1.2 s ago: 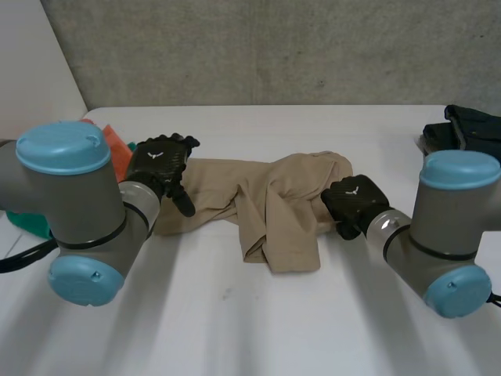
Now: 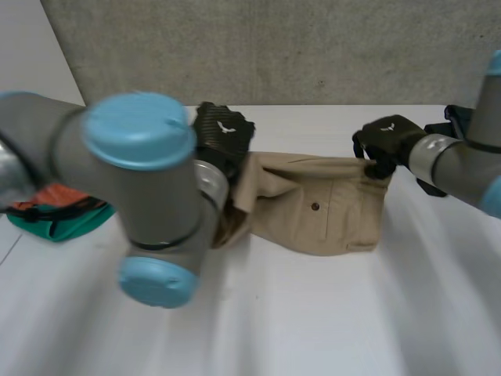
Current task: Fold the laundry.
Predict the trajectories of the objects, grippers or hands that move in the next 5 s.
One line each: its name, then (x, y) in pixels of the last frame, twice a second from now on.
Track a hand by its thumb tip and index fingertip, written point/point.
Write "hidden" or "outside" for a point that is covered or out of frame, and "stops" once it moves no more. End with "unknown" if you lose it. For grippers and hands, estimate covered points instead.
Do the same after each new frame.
khaki shorts: (295, 201) (266, 152) (260, 97) (268, 169) (268, 177) (267, 182) (270, 179) (271, 191) (273, 210) (278, 223) (282, 236)
left black-gloved robot hand: (235, 184)/(250, 141) (193, 219)/(218, 179) outside (186, 203)/(214, 159) (170, 231)/(203, 171) (177, 248)/(194, 189) (213, 239)/(214, 192) (173, 239)/(182, 211) (154, 262)/(175, 232) (145, 286)/(173, 254) (136, 309)/(171, 275)
right black-gloved robot hand: (369, 171)/(359, 156) (362, 264)/(344, 240) outside (338, 218)/(325, 199) (342, 232)/(330, 217) (344, 227)/(334, 212) (348, 220)/(339, 205) (360, 235)/(348, 223) (370, 260)/(353, 248) (378, 281)/(356, 265) (385, 301)/(360, 283)

